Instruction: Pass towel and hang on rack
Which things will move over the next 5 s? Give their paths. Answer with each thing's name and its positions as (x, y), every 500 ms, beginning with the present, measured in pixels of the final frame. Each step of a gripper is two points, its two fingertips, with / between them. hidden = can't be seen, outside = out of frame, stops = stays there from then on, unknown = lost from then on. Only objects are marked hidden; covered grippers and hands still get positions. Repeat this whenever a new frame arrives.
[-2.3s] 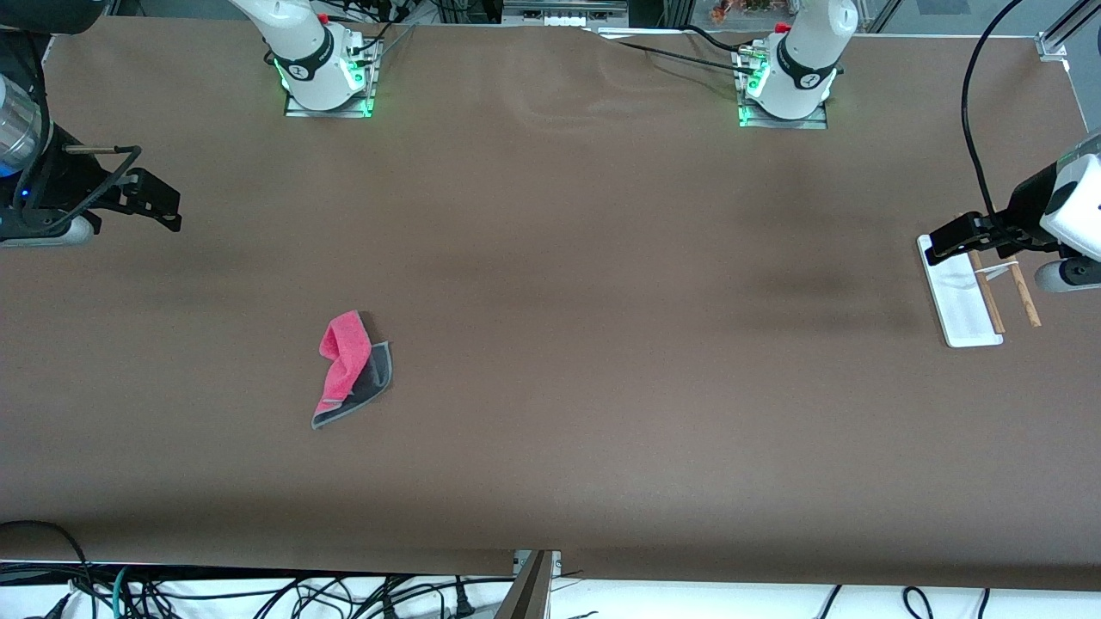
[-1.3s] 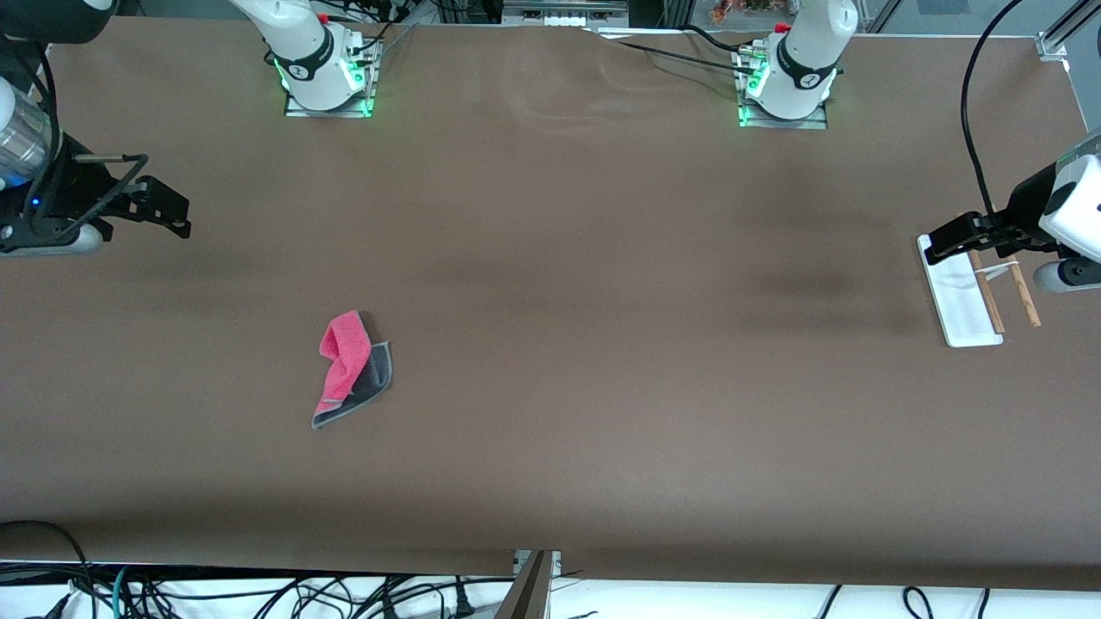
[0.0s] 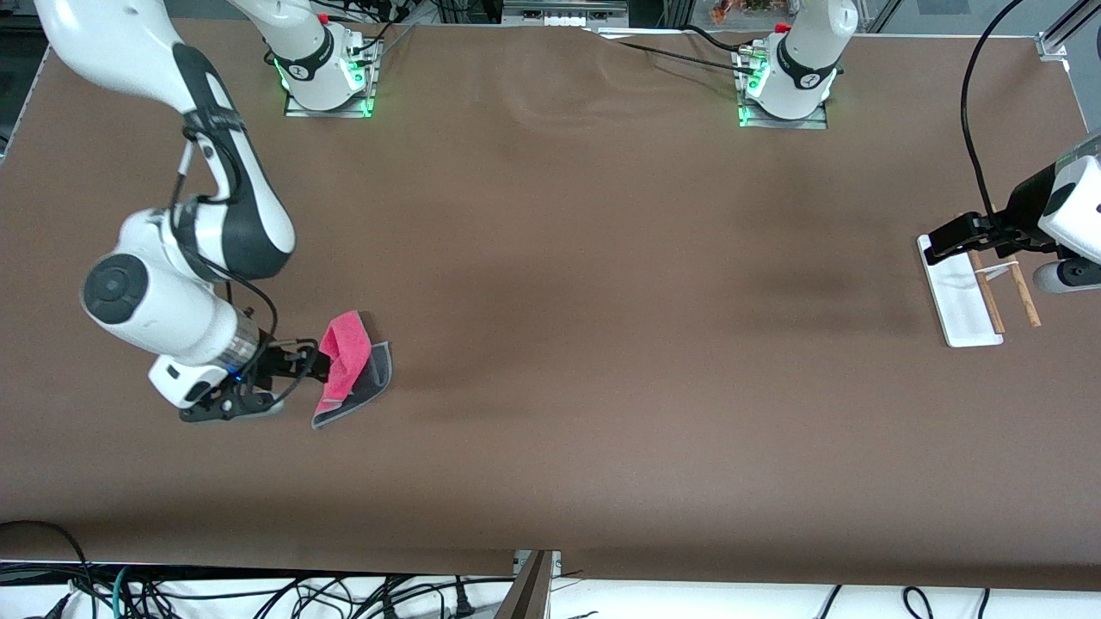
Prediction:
pink and grey towel: (353, 368) (353, 368) (353, 368) (353, 368) (353, 368) (351, 373) (377, 386) (498, 355) (597, 300) (613, 282) (614, 280)
robot's left gripper: (927, 258)/(992, 252) (927, 258)/(992, 252) (927, 258)/(992, 252) (927, 258)/(992, 252) (927, 258)/(992, 252) (928, 259)/(993, 252) (920, 261)/(985, 255) (872, 245)/(932, 253) (793, 243)/(834, 270) (716, 244)/(745, 280) (645, 239)/(676, 277)
robot's right gripper: (271, 385)/(323, 378) (323, 411)/(370, 403) (328, 411)/(374, 403) (331, 388)/(375, 381) (344, 382)/(363, 379) (346, 385)/(347, 385) (360, 386)/(361, 385) (489, 348)/(490, 347) (605, 290)/(607, 290) (630, 267)/(631, 266) (633, 265)/(634, 265)

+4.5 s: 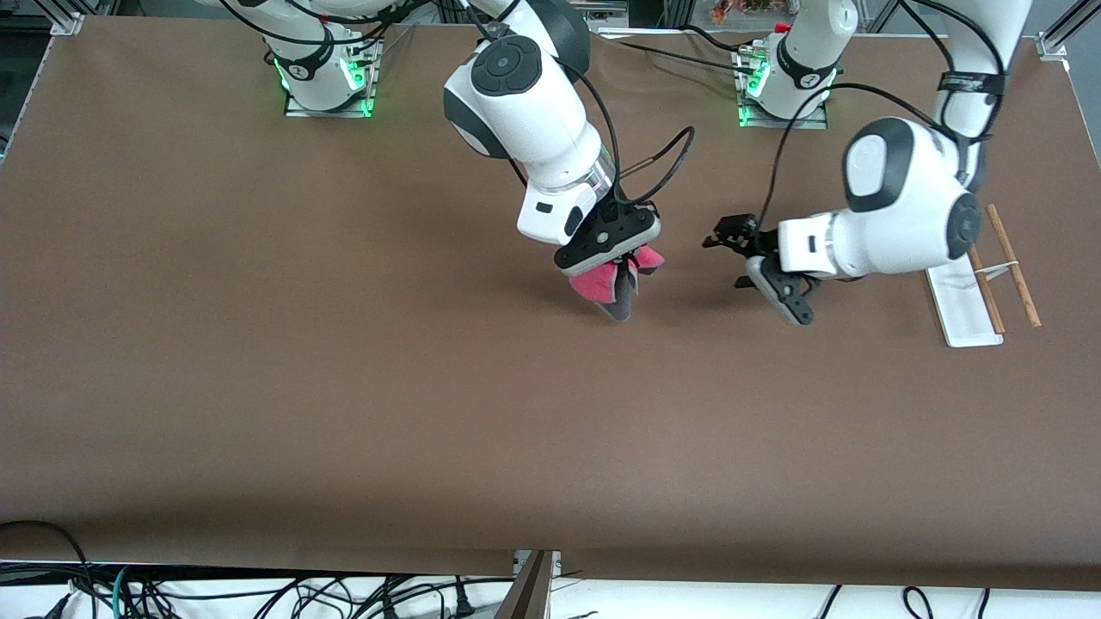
pink and grey towel: (614, 280) (614, 280) (614, 280) (614, 280) (615, 282) (618, 287) (666, 300) (740, 305) (870, 285) (963, 270) (989, 263)
robot's left gripper: (708, 244)/(737, 280) (644, 240)/(675, 277) (627, 242)/(659, 281) (621, 250)/(651, 287) (627, 266)/(638, 279) (636, 276)/(637, 277) (667, 278)/(667, 279) (774, 276)/(774, 277) (916, 253)/(916, 254) (1011, 244)/(1012, 245) (1047, 239)/(1048, 240)
robot's right gripper: (631, 266)/(632, 265) (633, 265)/(635, 265) (635, 266)/(636, 266) (635, 267)/(636, 266) (636, 267)/(637, 267) (632, 271)/(637, 268) (581, 302)/(628, 284) (428, 353)/(489, 339) (257, 391)/(323, 389) (130, 349)/(199, 355) (73, 297)/(147, 299)

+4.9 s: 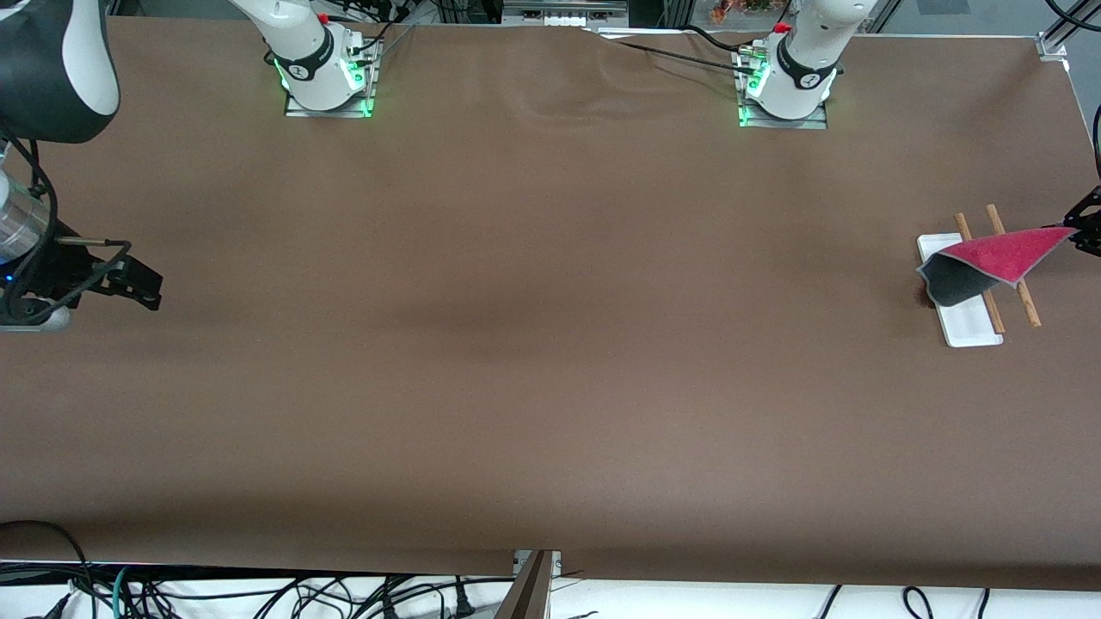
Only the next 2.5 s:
robot's left gripper: (1043, 236)/(1043, 237) (1052, 245)/(1058, 258) (1099, 262)/outside outside outside (1054, 269)/outside
robot's right gripper: (80, 302)/(153, 304) (86, 279)/(157, 280) (50, 281)/(124, 283) (38, 266)/(112, 268) (44, 272)/(118, 271) (57, 274)/(131, 272)

